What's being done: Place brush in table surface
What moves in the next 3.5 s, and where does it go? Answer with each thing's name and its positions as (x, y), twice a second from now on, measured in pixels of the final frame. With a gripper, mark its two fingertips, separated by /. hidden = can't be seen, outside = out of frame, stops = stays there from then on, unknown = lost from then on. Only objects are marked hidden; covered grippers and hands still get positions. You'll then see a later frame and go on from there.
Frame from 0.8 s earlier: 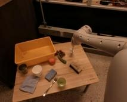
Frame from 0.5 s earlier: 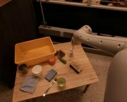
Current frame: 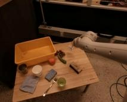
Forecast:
small white dish brush: (71, 47) (66, 48) (63, 50) (68, 53) (72, 56) (75, 58) stops
robot gripper: (72, 44)/(73, 46) (68, 45)/(69, 47) (65, 47)/(66, 48) (69, 48)/(70, 50) (72, 50)/(76, 52) (74, 52)/(84, 55) (76, 52)/(86, 55) (76, 52)/(86, 55)

